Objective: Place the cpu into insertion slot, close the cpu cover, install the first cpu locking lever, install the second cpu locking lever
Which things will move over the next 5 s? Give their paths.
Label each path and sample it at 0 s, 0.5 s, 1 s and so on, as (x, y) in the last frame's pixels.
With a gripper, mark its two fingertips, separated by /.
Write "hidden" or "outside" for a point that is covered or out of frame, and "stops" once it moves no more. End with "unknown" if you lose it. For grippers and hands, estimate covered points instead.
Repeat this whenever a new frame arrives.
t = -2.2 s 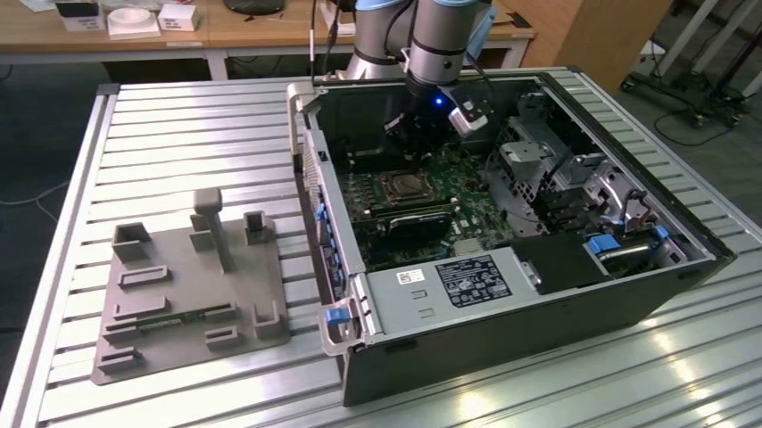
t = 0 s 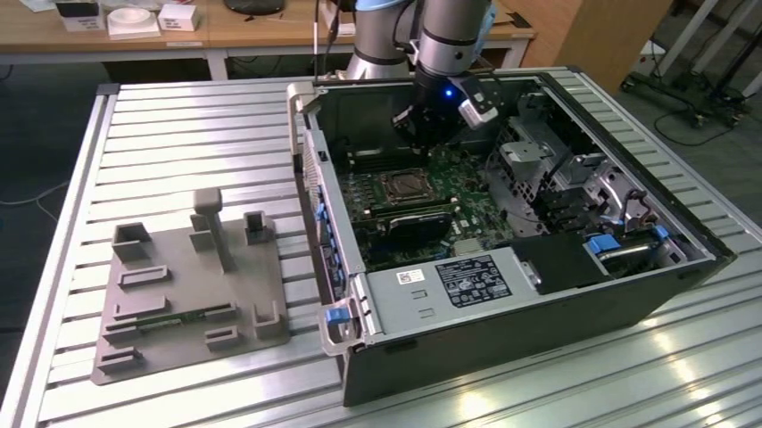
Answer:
gripper: (418, 165)/(418, 165) (425, 166)/(425, 166) (427, 171)/(427, 171) (428, 172)/(428, 172) (428, 172)/(428, 172) (431, 172)/(431, 172) (433, 172)/(433, 172) (434, 171)/(434, 172) (436, 173)/(436, 173) (438, 177)/(438, 177) (441, 182)/(441, 182)

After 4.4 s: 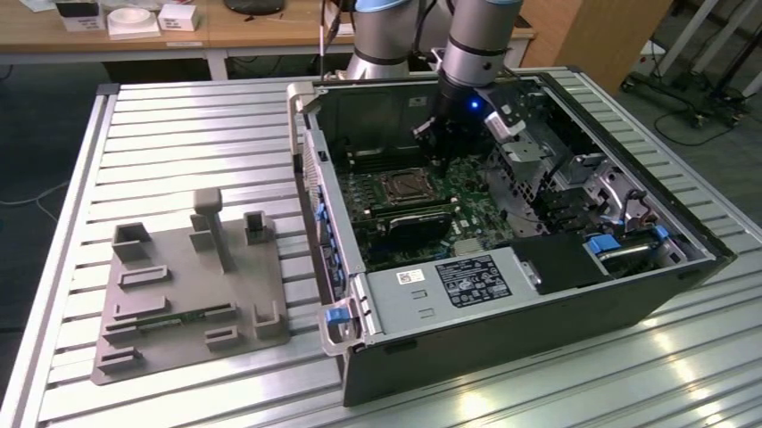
gripper: (438, 176)/(438, 176) (441, 181)/(440, 181) (443, 186)/(443, 186) (440, 186)/(440, 186) (435, 187)/(434, 187) (431, 188)/(431, 188) (428, 189)/(428, 189) stops

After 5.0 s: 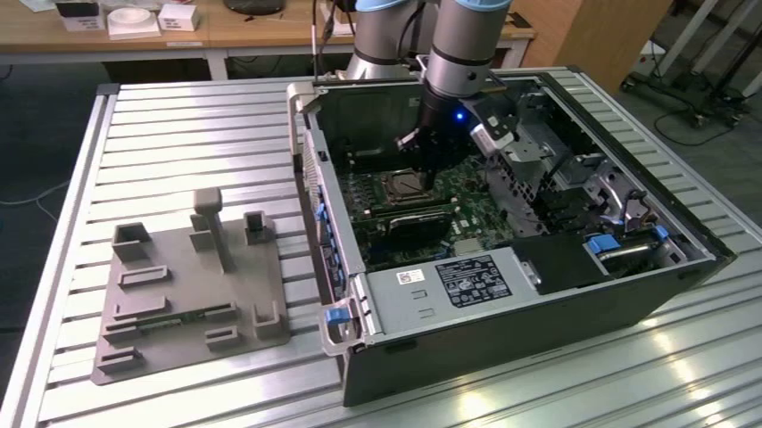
gripper: (425, 189)/(425, 189) (425, 189)/(425, 189) (418, 191)/(418, 191) (412, 192)/(412, 192) (410, 193)/(410, 193) (408, 194)/(408, 194) (405, 194)/(405, 194) (401, 195)/(401, 195) (399, 195)/(399, 195) stops

